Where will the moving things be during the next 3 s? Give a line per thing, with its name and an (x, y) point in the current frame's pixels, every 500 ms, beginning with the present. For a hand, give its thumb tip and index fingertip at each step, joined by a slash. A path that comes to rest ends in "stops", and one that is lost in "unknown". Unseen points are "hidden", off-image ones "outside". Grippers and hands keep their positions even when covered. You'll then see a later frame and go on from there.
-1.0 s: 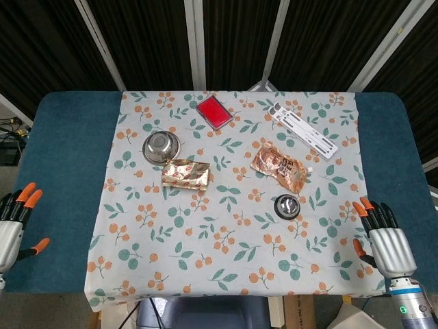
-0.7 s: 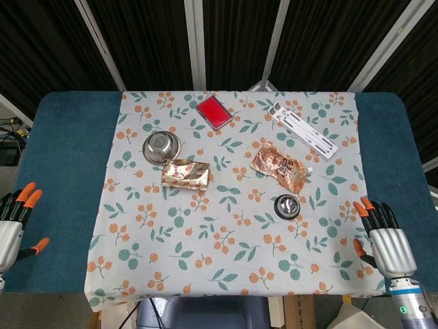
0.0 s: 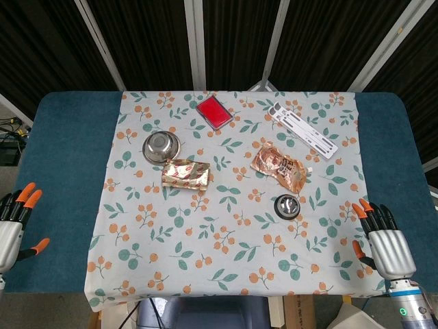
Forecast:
right robot hand: (355, 241)/(353, 204) (343, 239)/(344, 202) (315, 223)/(303, 195) (290, 232)/(280, 204) (286, 229)/(275, 202) (302, 220)/(294, 188) (344, 242)/(342, 202)

